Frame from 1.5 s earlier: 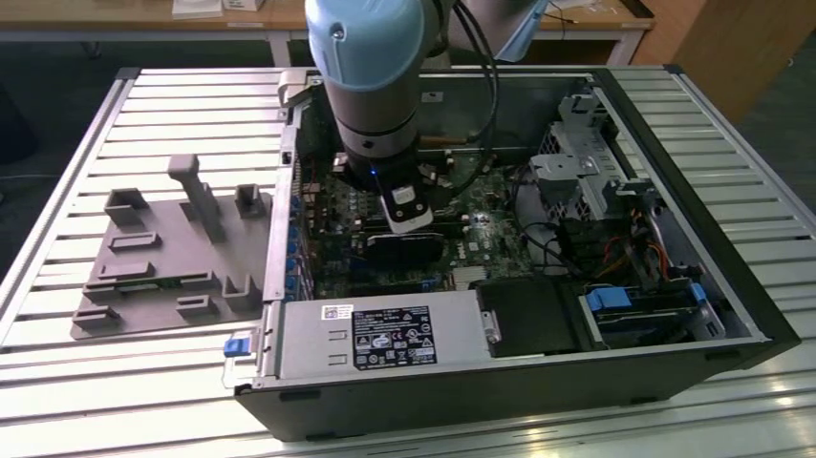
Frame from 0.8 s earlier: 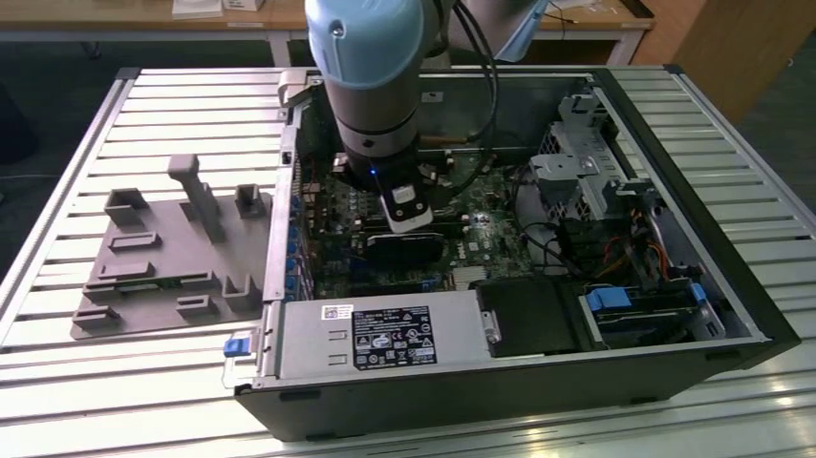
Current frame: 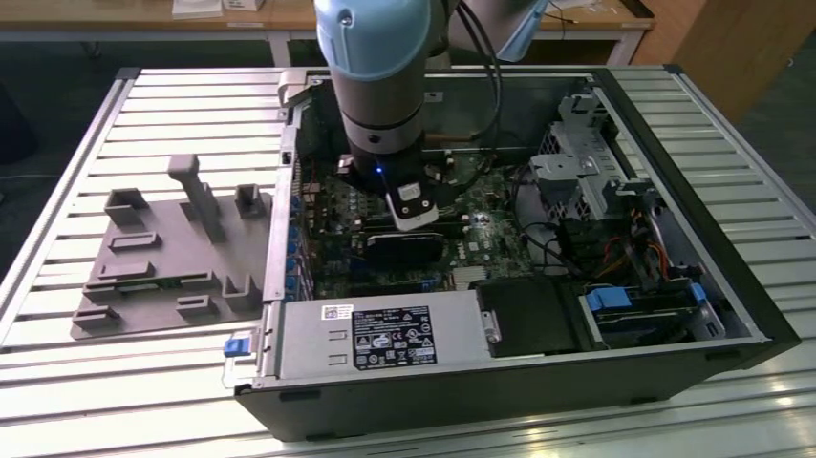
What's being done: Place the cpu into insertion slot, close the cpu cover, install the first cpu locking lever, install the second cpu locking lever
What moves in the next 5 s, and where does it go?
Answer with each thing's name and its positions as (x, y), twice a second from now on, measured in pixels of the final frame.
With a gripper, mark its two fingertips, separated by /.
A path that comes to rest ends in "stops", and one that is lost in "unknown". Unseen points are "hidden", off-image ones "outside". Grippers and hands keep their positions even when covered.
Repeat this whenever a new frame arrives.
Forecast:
gripper: (395, 209)/(394, 209) (400, 207)/(400, 207) (405, 208)/(404, 208) (409, 209)/(409, 209) (409, 209)/(409, 209) (411, 206)/(410, 206) (414, 204)/(414, 204) (414, 200)/(414, 200) stops

